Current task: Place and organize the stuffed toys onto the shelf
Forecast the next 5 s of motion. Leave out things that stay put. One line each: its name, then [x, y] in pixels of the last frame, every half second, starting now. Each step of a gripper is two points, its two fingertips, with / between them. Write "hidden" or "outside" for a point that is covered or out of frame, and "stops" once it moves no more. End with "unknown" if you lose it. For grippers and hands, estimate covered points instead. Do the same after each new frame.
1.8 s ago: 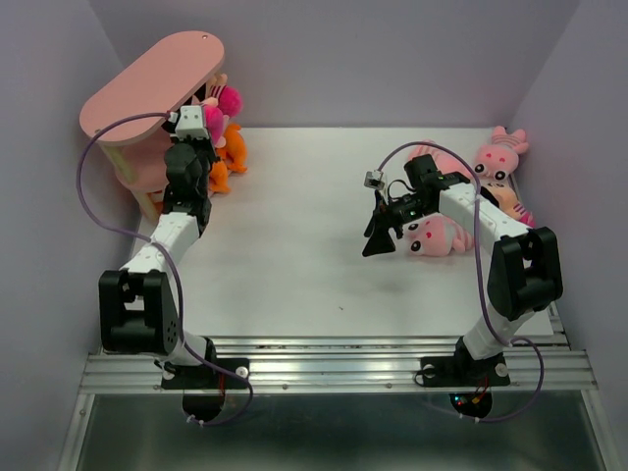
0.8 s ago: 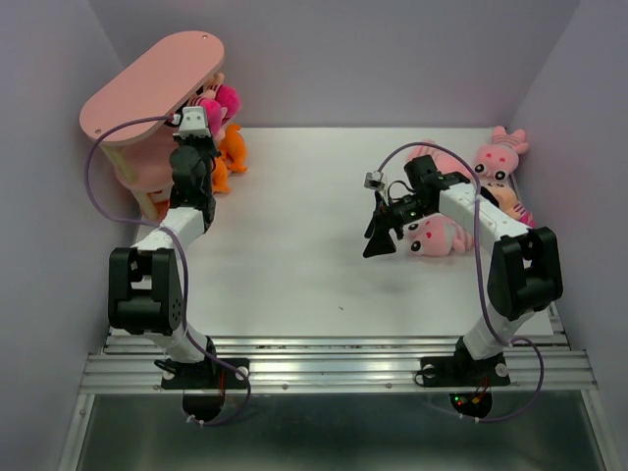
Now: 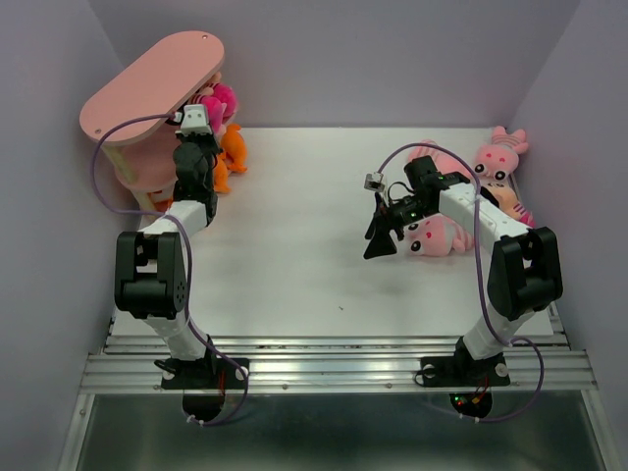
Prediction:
black-haired doll with magenta pants: [504, 205] [504, 205] [504, 205] [504, 205] [504, 205] [504, 205] [503, 206] [502, 206] [492, 199] [440, 178] [376, 203]
robot's left gripper: [202, 121]/[207, 121] [192, 123]/[215, 120] [185, 131]/[218, 126] [187, 142]/[221, 139] [196, 170]/[230, 172] [262, 231]/[285, 230] [286, 250]/[309, 253] [279, 249]/[301, 251] [277, 246]/[299, 250] [295, 242]/[317, 252] [321, 238]/[341, 251]
robot's right gripper: [363, 256]/[365, 238] [364, 257]/[365, 239] [364, 257]/[365, 239] [366, 258]/[368, 240] [383, 241]/[396, 217] [446, 197]/[475, 182] [486, 204]/[517, 191] [489, 205]/[504, 199] [494, 200]/[494, 200] [436, 173]/[436, 173] [388, 194]/[388, 193]

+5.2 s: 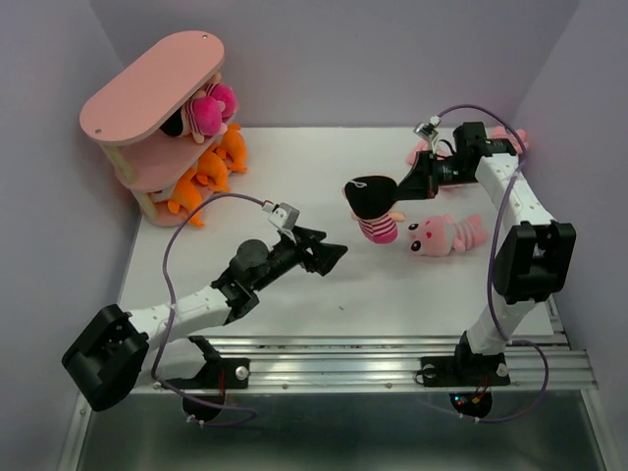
black-haired doll with magenta pants: [374, 207] [375, 216] [376, 217] [364, 236] [363, 250] [359, 255] [350, 237] [348, 230] [347, 230] stops
robot's left gripper: [326, 233]/[346, 246] [352, 213]/[371, 227] [372, 217]/[372, 217] [357, 233]/[357, 233] [361, 252]/[361, 252] [350, 245]/[357, 253] [325, 242]/[338, 259] [332, 258]/[347, 280] [330, 249]/[346, 272] [341, 256]/[348, 266] [341, 260]/[341, 260]
robot's right gripper: [388, 197]/[388, 197] [389, 204]/[389, 204] [385, 210]/[385, 210] [389, 215]/[390, 195] [371, 244]/[364, 220] [359, 236]/[358, 235] [351, 218]/[351, 217] [348, 211]/[348, 210] [347, 211]/[347, 210] [347, 215]/[347, 214] [348, 219]/[349, 214]

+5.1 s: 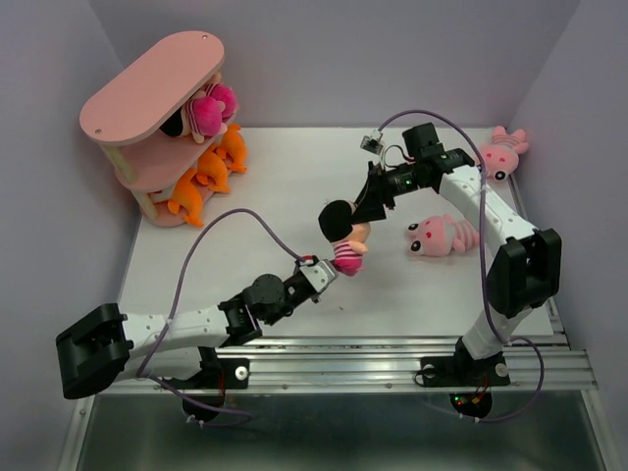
black-haired doll with magenta pants: [344, 235] [293, 214] [242, 167] [204, 157] [178, 153] [165, 147] [161, 143] [158, 140] [155, 137] hidden hidden
robot's left gripper: [339, 260]/[339, 260] [301, 239]/[301, 239] [255, 189]/[255, 189] [221, 174]/[221, 174] [196, 163]/[196, 163] [180, 158]/[180, 158] [169, 154]/[169, 154] [173, 150]/[173, 150] [163, 151]/[184, 150] [153, 147]/[186, 145] [152, 148]/[185, 146]
robot's right gripper: [348, 222]/[350, 210] [378, 197]/[387, 185] [375, 230]/[381, 221] stops

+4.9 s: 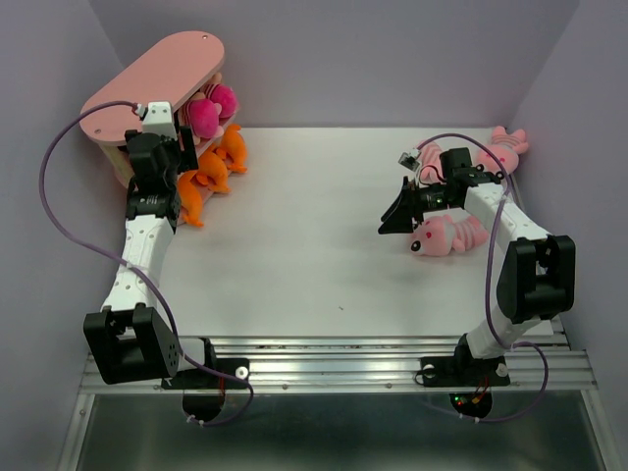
robot's left gripper: [153, 148]/[186, 146] [147, 151]/[178, 146] [145, 151]/[174, 145] [152, 151]/[164, 148] [160, 149]/[162, 148] [146, 152]/[175, 145] [148, 146]/[170, 140] [161, 145]/[162, 145] [164, 146]/[164, 146] [145, 150]/[177, 141] [157, 156]/[187, 149]

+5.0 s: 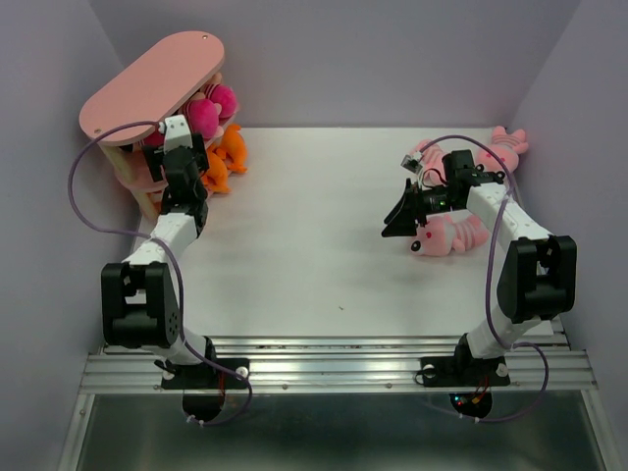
black-haired doll with magenta pants: [152, 133] [152, 133] [151, 138] [151, 142] [157, 146] [161, 148] stops
robot's left gripper: [157, 156]/[188, 148] [153, 156]/[177, 149] [165, 150]/[165, 150] [162, 150]/[162, 150] [181, 162]/[181, 162] [184, 168]/[192, 166] [172, 169]/[203, 161] [178, 131]/[216, 126] [222, 107]/[259, 108] [275, 185]/[306, 196] [272, 210]/[301, 222]
robot's right gripper: [381, 233]/[384, 222] [381, 233]/[384, 222] [382, 233]/[385, 221] [382, 233]/[385, 221] [382, 233]/[385, 222] [382, 233]/[385, 222] [383, 233]/[386, 221] [385, 232]/[391, 220] [400, 217]/[417, 204] [436, 168]/[463, 163] [433, 165]/[458, 159]

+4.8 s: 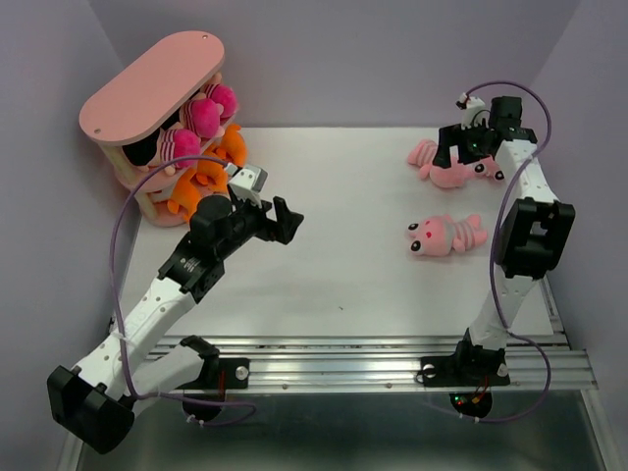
pink striped plush frog: [440, 165] [439, 166] [425, 167] [388, 206] [364, 248] [372, 256] [378, 259] [379, 255] [379, 252] [378, 257] [374, 266]
robot's left gripper: [273, 205]/[302, 216] [274, 222]/[301, 232] [284, 245]/[306, 250] [288, 248]/[308, 253] [288, 249]/[308, 254] [288, 252]/[308, 262] [306, 244]/[326, 267] [326, 248]/[344, 272] [337, 247]/[354, 248] [330, 241]/[348, 249] [339, 253]/[350, 272]
robot's right gripper: [434, 163]/[460, 156] [440, 172]/[452, 169] [439, 180]/[440, 180] [389, 212]/[390, 211] [377, 247]/[378, 246] [387, 254]/[388, 253] [395, 252]/[395, 251] [396, 252]/[396, 250] [395, 245]/[395, 244] [392, 252]/[392, 251] [388, 258]/[388, 257]

